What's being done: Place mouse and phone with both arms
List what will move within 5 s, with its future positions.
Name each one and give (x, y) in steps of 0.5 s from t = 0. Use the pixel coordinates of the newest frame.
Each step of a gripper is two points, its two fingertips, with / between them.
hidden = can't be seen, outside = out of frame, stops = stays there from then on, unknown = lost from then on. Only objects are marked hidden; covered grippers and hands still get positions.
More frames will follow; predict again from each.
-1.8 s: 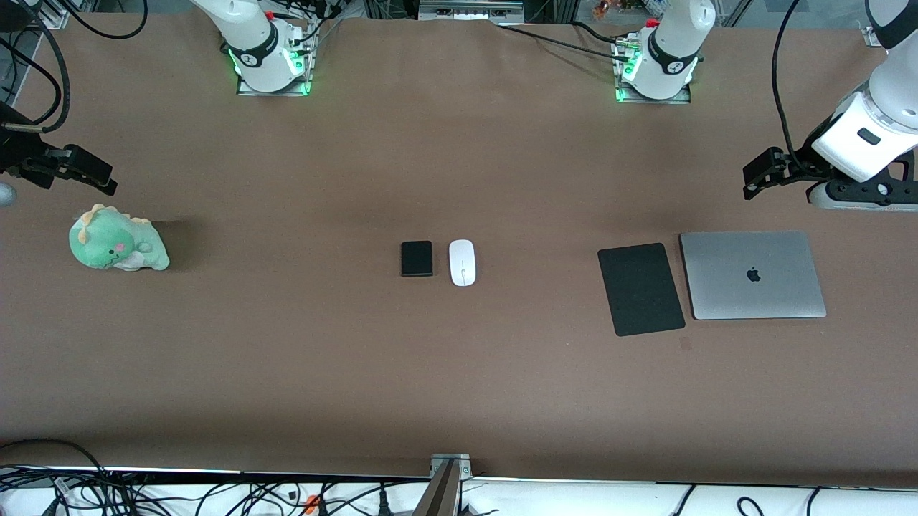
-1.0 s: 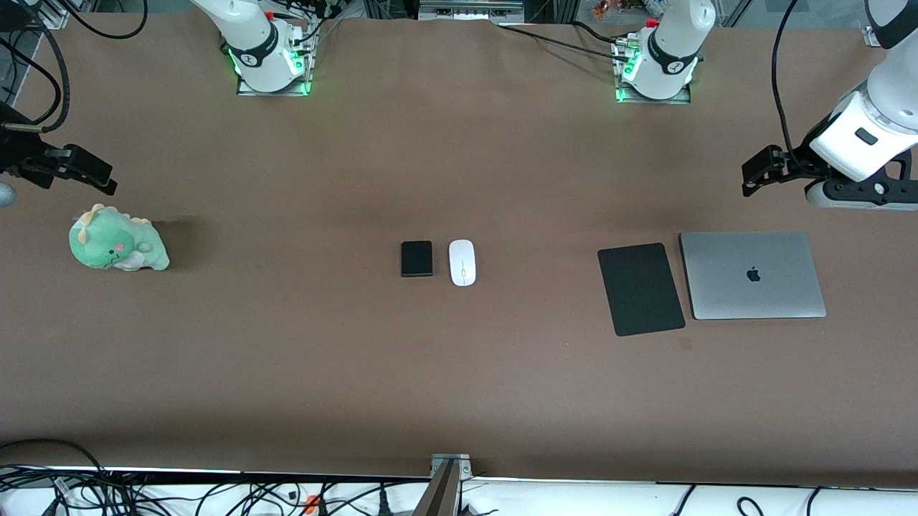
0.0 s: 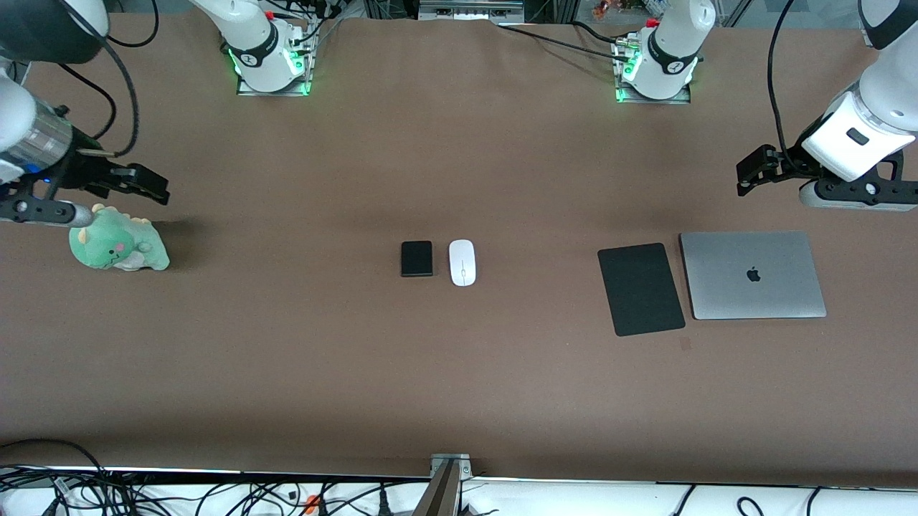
black phone: (416, 258) (416, 258) (416, 258) (416, 258) (416, 258) (416, 258) (416, 258) (416, 258) (416, 258) (413, 261) (387, 279)
robot's left gripper: (741, 191)/(799, 193) (740, 191)/(798, 194) (740, 191)/(797, 194) (734, 191)/(791, 195) (723, 196)/(779, 198) (689, 214)/(743, 217) (617, 229)/(667, 231) (616, 230)/(666, 232) (615, 230)/(665, 231) (596, 238)/(643, 240) (564, 245)/(610, 245)
robot's right gripper: (108, 193)/(162, 199) (148, 210)/(200, 217) (211, 228)/(259, 236) (273, 244)/(317, 252) (349, 256)/(391, 261) (401, 254)/(439, 253) (396, 264)/(433, 261) (396, 266)/(432, 262) (396, 266)/(431, 262) (400, 267)/(430, 264) (365, 279)/(397, 274)

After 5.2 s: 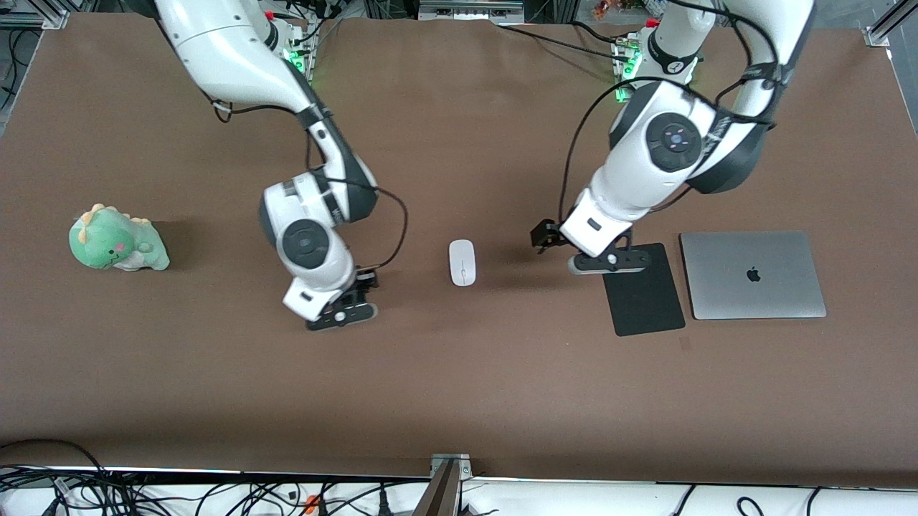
black phone: (350, 298) (237, 318) (203, 294) (204, 285) (205, 277) stops
white computer mouse: (462, 262) (462, 262) (462, 262) (462, 262) (462, 262) (462, 262) (461, 262) (501, 284) (591, 299) (643, 291) (654, 287)
robot's left gripper: (538, 249)/(582, 247) (470, 235)/(510, 233) (439, 235)/(477, 234) (446, 262)/(482, 263) (443, 260)/(479, 262) (443, 259)/(478, 260) (448, 260)/(471, 261) (474, 280)/(498, 279) (575, 296)/(600, 294) (641, 288)/(666, 288) (638, 282)/(663, 282)
robot's right gripper: (328, 297)/(361, 290) (236, 311)/(270, 306) (206, 298)/(238, 297) (194, 285)/(225, 285) (194, 282)/(225, 281) (189, 282)/(226, 281) (163, 278)/(204, 276) (87, 239)/(138, 236) (31, 200)/(91, 197) (22, 199)/(84, 197) (19, 199)/(81, 197)

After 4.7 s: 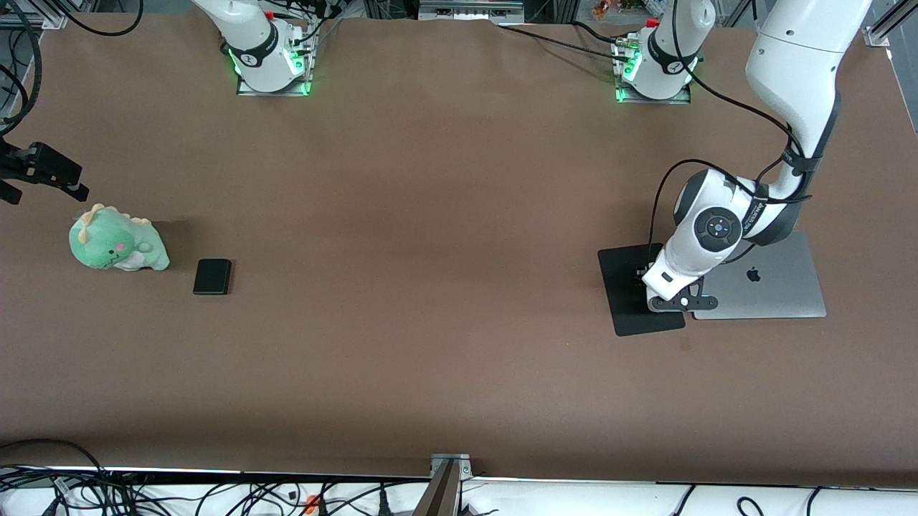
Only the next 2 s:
robot's left gripper: (644, 284)/(668, 284) (635, 283)/(660, 282) (630, 285)/(668, 285) (667, 259)/(714, 256) (721, 193)/(777, 191)

